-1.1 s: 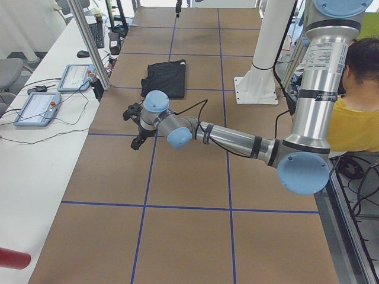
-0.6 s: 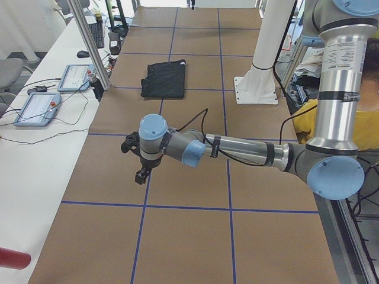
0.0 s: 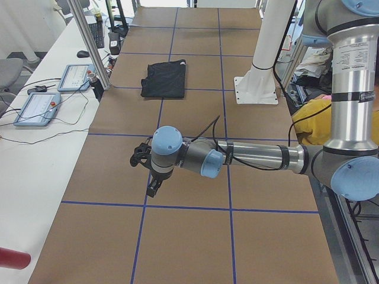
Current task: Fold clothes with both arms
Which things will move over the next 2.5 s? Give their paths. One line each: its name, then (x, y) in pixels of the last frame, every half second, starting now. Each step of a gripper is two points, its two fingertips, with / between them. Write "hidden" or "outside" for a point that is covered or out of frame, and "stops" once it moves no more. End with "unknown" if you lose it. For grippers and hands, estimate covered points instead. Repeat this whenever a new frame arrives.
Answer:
robot's left gripper: (154, 192)/(165, 174) (158, 189)/(169, 171) (159, 187)/(170, 169) (162, 189)/(172, 170) stops

